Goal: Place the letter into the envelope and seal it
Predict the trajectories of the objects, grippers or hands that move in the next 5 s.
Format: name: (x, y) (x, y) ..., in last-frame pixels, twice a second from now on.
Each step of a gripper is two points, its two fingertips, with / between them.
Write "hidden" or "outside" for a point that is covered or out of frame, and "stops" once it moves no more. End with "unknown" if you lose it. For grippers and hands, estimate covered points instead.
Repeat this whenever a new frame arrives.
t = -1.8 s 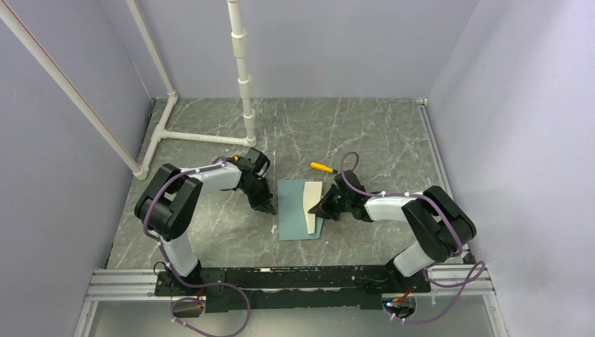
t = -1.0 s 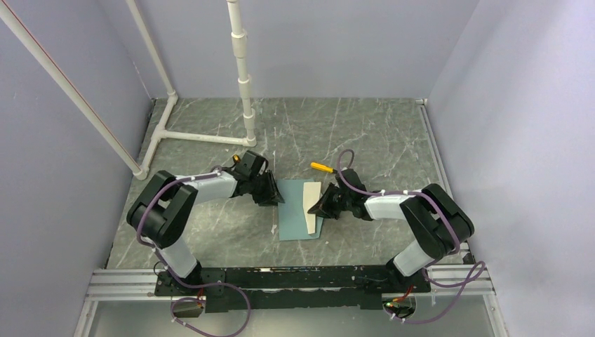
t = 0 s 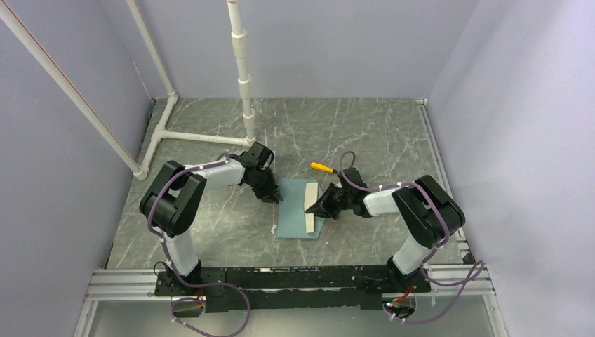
robot's left gripper: (277, 203)/(281, 201) (277, 203)/(281, 201) (278, 203)/(281, 201) (283, 204)/(285, 203) (283, 205)/(285, 204) (283, 205)/(285, 203) (283, 205)/(286, 203) (283, 205)/(286, 203) (271, 196)/(280, 194) (230, 170)/(247, 161) (255, 175)/(267, 171)
robot's right gripper: (307, 212)/(307, 213) (303, 211)/(305, 212) (315, 210)/(317, 212) (314, 211)/(314, 211) (309, 207)/(315, 210) (319, 207)/(321, 208) (313, 200)/(314, 201) (309, 199)/(310, 200) (315, 175)/(319, 177) (310, 144)/(323, 145) (307, 152)/(320, 152)

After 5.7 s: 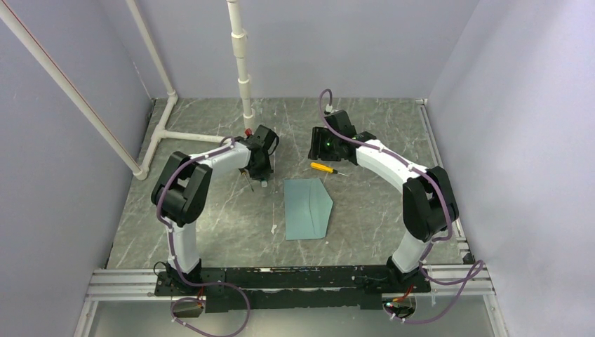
green and white glue stick: (263, 178) (278, 158) (283, 159) (285, 158) (288, 155) (291, 154) (287, 167) (285, 165) (285, 157) stops
small translucent glue cap: (265, 183) (281, 151) (289, 154) (290, 152) hidden (298, 149) hidden hidden hidden (358, 174) (358, 174)
robot's left gripper: (263, 179)/(265, 179) (274, 165)/(276, 166) (283, 162)/(284, 163) (279, 156)/(289, 163) (287, 161)/(289, 163) (293, 158)/(295, 160) (288, 181)/(289, 183) (284, 167)/(286, 169) (286, 164)/(289, 166) stops
robot's right gripper: (309, 156)/(322, 157) (287, 155)/(301, 156) (284, 151)/(288, 152) (285, 150)/(287, 151) (288, 149)/(290, 150) (297, 146)/(298, 147) (320, 121)/(320, 120) (339, 139)/(343, 140) (357, 170)/(362, 171) (355, 174)/(362, 176) (352, 166)/(368, 170)

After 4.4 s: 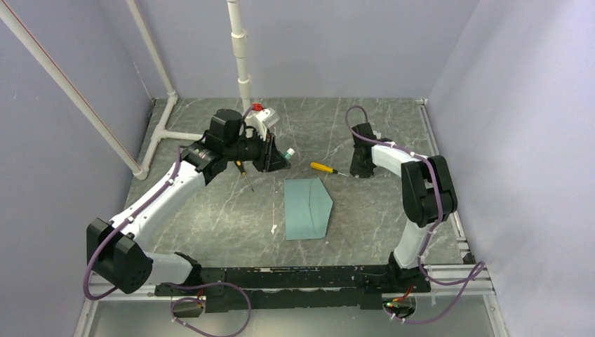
green and white glue stick: (285, 156) (285, 155) (290, 140) (296, 130) (296, 131) (294, 136) (292, 136) (289, 129) (282, 111) (281, 106) (282, 106)
robot's left gripper: (288, 162)/(290, 164) (287, 161)/(289, 163) (293, 142)/(295, 144) (301, 135)/(303, 137) (301, 131)/(304, 133) (292, 128)/(296, 130) (297, 135)/(298, 135) (292, 126)/(293, 126) (285, 109)/(286, 109) (284, 103)/(286, 102) (282, 105)/(285, 103)
robot's right gripper: (356, 174)/(361, 176) (352, 169)/(367, 174) (324, 120)/(340, 125) (300, 116)/(305, 120) (297, 118)/(298, 118) (293, 121)/(295, 121) (292, 122)/(293, 122) (299, 105)/(313, 107) (282, 124)/(295, 121) (279, 113)/(284, 112) (286, 115)/(288, 114)

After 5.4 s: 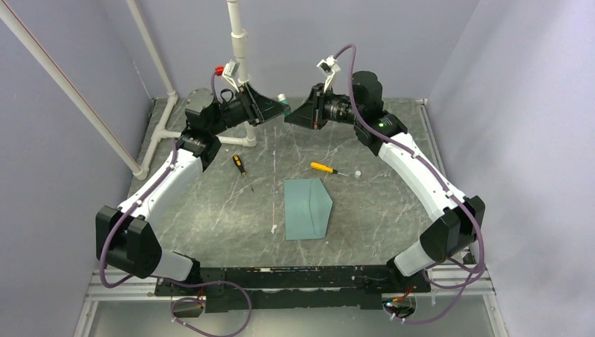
green and white glue stick: (285, 108) (285, 109) (281, 107) (277, 101) (273, 94) (269, 87) (270, 87) (271, 88) (272, 89) stops
robot's left gripper: (285, 107)/(289, 106) (289, 106)/(289, 106) (284, 103)/(285, 103) (281, 101)/(281, 102) (279, 100)/(278, 103) (268, 82)/(268, 83) (271, 83)/(271, 83) (274, 86)/(273, 86) (274, 87)/(273, 87) (274, 87)/(273, 90) (269, 90)/(269, 92)
robot's right gripper: (287, 117)/(289, 116) (286, 119)/(287, 118) (281, 121)/(285, 119) (279, 122)/(280, 121) (283, 125)/(280, 114) (289, 128)/(303, 109) (278, 109)/(292, 90) (276, 99)/(284, 88) (276, 98)/(278, 96) (279, 100)/(279, 98) (289, 111)/(304, 84)

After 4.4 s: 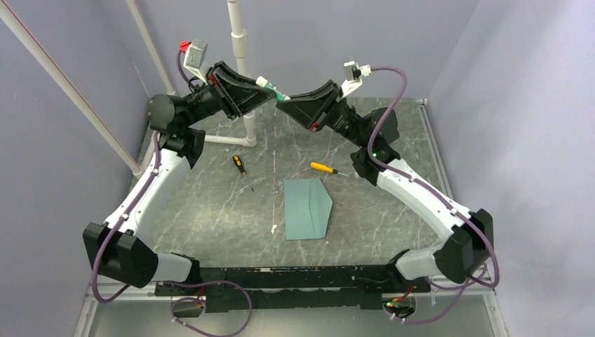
green and white glue stick: (272, 89) (269, 91) (268, 92) (266, 90) (264, 86) (267, 88) (267, 90) (266, 91) (261, 97) (262, 102) (260, 91)
robot's left gripper: (274, 87)/(274, 89) (269, 91)/(269, 93) (269, 89)/(269, 89) (267, 86)/(267, 86) (265, 83)/(265, 85) (268, 85)/(268, 88) (269, 89)/(269, 91) (269, 89)/(268, 90) (264, 98)/(263, 101) (264, 100)/(263, 103) (261, 88)/(260, 89)
robot's right gripper: (279, 100)/(279, 98) (288, 111)/(301, 86) (276, 108)/(284, 94) (276, 101)/(280, 94) (279, 93)/(280, 89) (281, 103)/(288, 78) (275, 101)/(282, 88) (275, 101)/(279, 93) (270, 111)/(271, 103) (273, 123)/(277, 100) (258, 115)/(273, 83)

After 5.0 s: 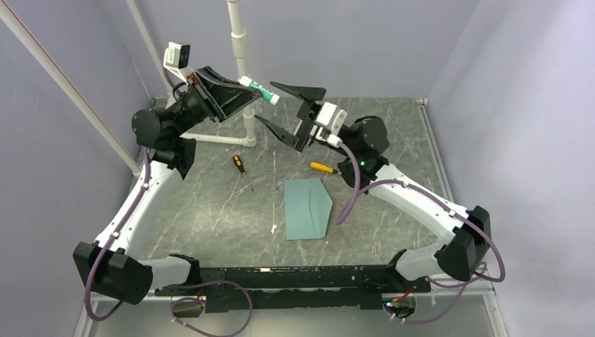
green and white glue stick: (259, 90) (262, 89) (263, 92) (263, 96) (266, 104) (268, 105) (270, 98) (267, 92) stops
robot's left gripper: (262, 88)/(260, 89) (264, 87)/(263, 87) (261, 83)/(260, 83) (263, 93)/(259, 92) (261, 95)/(258, 91) (263, 101)/(262, 98) (263, 93)/(262, 92) (260, 86)/(259, 85) stops
robot's right gripper: (256, 114)/(271, 82) (257, 98)/(267, 79) (255, 89)/(260, 81) (261, 99)/(264, 91) (266, 108)/(269, 99) (268, 108)/(271, 100) (262, 107)/(268, 89) (258, 99)/(263, 79) (258, 95)/(262, 79) (255, 96)/(258, 80) (254, 90)/(256, 81)

